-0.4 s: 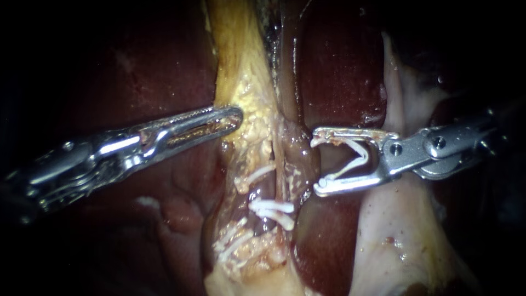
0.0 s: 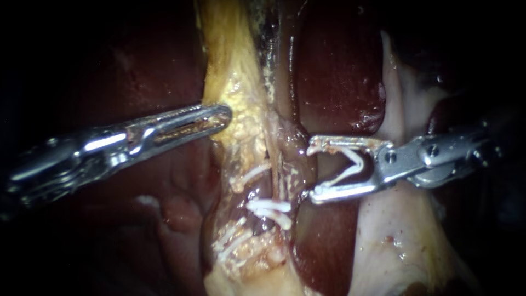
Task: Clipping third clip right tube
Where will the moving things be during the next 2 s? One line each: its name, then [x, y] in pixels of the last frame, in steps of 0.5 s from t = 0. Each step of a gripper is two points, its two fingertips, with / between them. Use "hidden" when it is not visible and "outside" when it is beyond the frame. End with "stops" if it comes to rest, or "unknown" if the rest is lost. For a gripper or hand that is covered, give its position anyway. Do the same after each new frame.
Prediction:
white surgical clip: [339, 166] [301, 189] [278, 196] [257, 201] [256, 168]
yellowish gallbladder: [238, 71] [220, 71] [215, 72] stops
thin pink tube (cystic artery): [276, 178] [267, 179] [261, 181] [253, 180] [260, 173]
left gripper: [230, 111]/[228, 120] [196, 112]/[193, 122] [187, 114]/[184, 124] [184, 109]/[181, 120] [186, 110]/[182, 120]
right gripper: [310, 141]/[311, 198] [273, 169]/[275, 216] [250, 179]/[252, 224] [224, 188]/[236, 222] [224, 160]/[233, 187]

